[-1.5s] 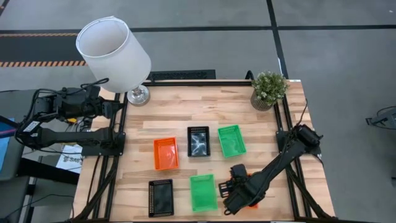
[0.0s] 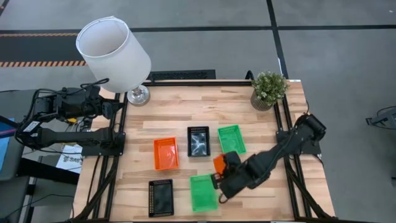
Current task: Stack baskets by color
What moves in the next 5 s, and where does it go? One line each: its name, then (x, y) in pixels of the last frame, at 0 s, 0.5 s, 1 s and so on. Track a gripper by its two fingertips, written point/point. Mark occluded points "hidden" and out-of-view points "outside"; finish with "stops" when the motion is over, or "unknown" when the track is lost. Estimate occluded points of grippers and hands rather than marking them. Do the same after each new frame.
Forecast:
orange plastic basket: (230, 170) (205, 163) (180, 156) (170, 152) (170, 152) (167, 154) stops
green plastic basket: (204, 193) (204, 193) (204, 193) (204, 193) (204, 193) (204, 193) (204, 193) (204, 194) (205, 197) (201, 194) (217, 155)
robot's right gripper: (223, 177)/(223, 177) (185, 152)/(185, 152) (167, 156)/(167, 156) (167, 158)/(168, 158) (165, 157)/(169, 155) (171, 156)/(177, 153) (208, 180)/(215, 177) (208, 190)/(218, 187) (213, 190)/(214, 190) (210, 188)/(210, 188) (225, 145)/(225, 145)

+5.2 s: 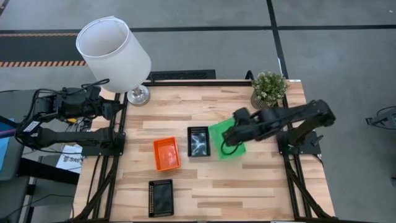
green plastic basket: (226, 137) (227, 139) (229, 141) (231, 142) stops
black plastic basket: (161, 198) (161, 198) (161, 198) (161, 198) (161, 198) (161, 198) (161, 198) (161, 198) (163, 199) (171, 196) (188, 152)
robot's left gripper: (120, 103)/(125, 105) (120, 102)/(125, 104) (120, 101)/(125, 104) (119, 101)/(125, 102) (121, 104)/(126, 105) (117, 129)/(121, 130) (115, 129)/(120, 131) (115, 128)/(120, 131) (115, 128)/(120, 131) (116, 124)/(120, 128) (115, 119)/(120, 122)
robot's right gripper: (236, 132)/(236, 132) (242, 130)/(242, 130) (239, 134)/(240, 134) (237, 136)/(239, 136) (231, 129)/(236, 128) (201, 159)/(204, 158) (174, 189)/(179, 188) (169, 190)/(175, 188) (172, 191)/(175, 191) (176, 190)/(177, 190) (205, 124)/(206, 124)

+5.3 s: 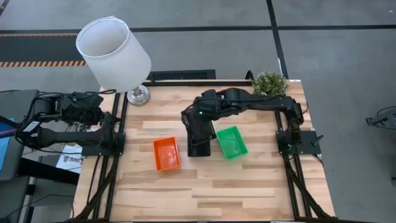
black plastic basket: (199, 126) (199, 136) (199, 142) stops
robot's left gripper: (114, 117)/(120, 120) (114, 114)/(120, 117) (114, 115)/(120, 117) (114, 114)/(120, 117) (114, 114)/(120, 117) (115, 113)/(121, 116) (121, 100)/(122, 102) (98, 77)/(97, 87) (134, 101)/(131, 109) (145, 118)/(142, 125) (154, 130)/(152, 138)
robot's right gripper: (206, 115)/(206, 114) (206, 127)/(206, 127) (207, 134)/(207, 134) (204, 135)/(207, 135) (203, 136)/(209, 134) (205, 123)/(213, 121) (201, 119)/(207, 115) (255, 95)/(255, 85) (266, 110)/(263, 102) (254, 126)/(251, 119) (252, 129)/(250, 121)

